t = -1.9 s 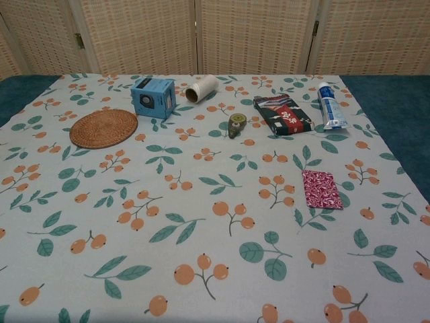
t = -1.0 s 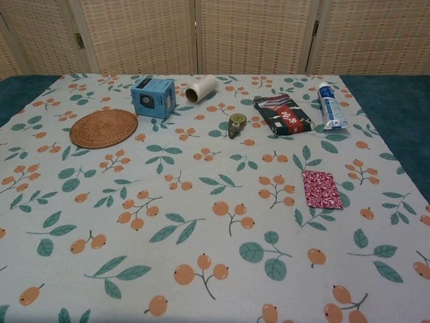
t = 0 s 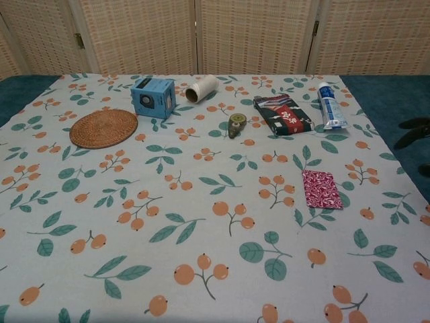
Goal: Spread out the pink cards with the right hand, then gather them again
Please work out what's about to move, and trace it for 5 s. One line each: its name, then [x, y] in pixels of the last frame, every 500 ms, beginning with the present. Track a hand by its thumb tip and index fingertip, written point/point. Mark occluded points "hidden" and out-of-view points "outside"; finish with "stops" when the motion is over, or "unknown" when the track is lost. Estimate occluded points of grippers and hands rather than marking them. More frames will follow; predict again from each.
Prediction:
pink patterned card: [322, 190] [322, 190] [322, 190] [322, 192] [325, 204] [337, 232] [345, 249] stops
pink patterned card: [322, 190] [322, 190] [322, 190] [322, 191] [322, 196] [328, 209] [331, 217] [331, 217] [345, 219] [361, 223] [365, 223]
black and silver robot hand: [419, 170]/[395, 147] [361, 190]/[350, 171] [331, 195]/[328, 175] [319, 195]/[319, 176] [322, 211]/[319, 189] [340, 234]/[330, 204] [341, 242]/[329, 210] [322, 237]/[314, 208] [337, 241]/[328, 212] [378, 244]/[363, 211] [393, 265]/[372, 228]

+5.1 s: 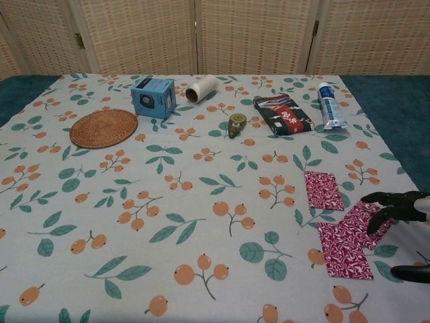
pink patterned card: [365, 223] [376, 217] [376, 217] [378, 219] [388, 217] [394, 216] stops
black and silver robot hand: [392, 271]/[369, 233] [412, 254]/[394, 223] [386, 234]/[371, 204] [375, 249]/[359, 216] [393, 255]/[375, 220] [419, 240]/[400, 192] [429, 230]/[408, 169] [411, 226]/[385, 169] [365, 212]/[348, 163] [325, 202]/[320, 165] [324, 208]/[319, 169]

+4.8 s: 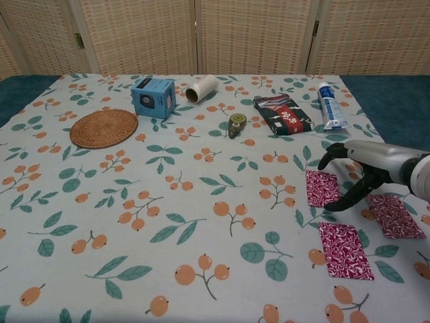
pink patterned card: [324, 190] [324, 190] [323, 189] [327, 189] [336, 216] [341, 243] [343, 242] [344, 246] [343, 250] stops
black and silver robot hand: [325, 207]/[319, 169] [323, 209]/[319, 170] [323, 209]/[320, 169] [330, 209]/[325, 171] [347, 239]/[332, 196] [356, 268]/[333, 220] [355, 269]/[332, 216] [357, 271]/[330, 212] [381, 252]/[354, 192] [407, 243]/[383, 187] [403, 241]/[382, 189]

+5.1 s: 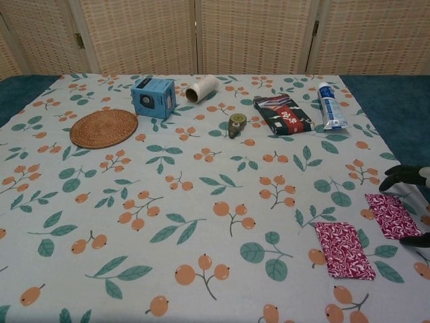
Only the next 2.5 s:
pink patterned card: [394, 216] [394, 217] [393, 217] [375, 228] [361, 243] [352, 252]
black and silver robot hand: [400, 240]/[381, 190] [402, 242]/[384, 194] [403, 242]/[381, 192] [387, 256]/[361, 200] [373, 271]/[346, 209] [364, 279]/[338, 214]

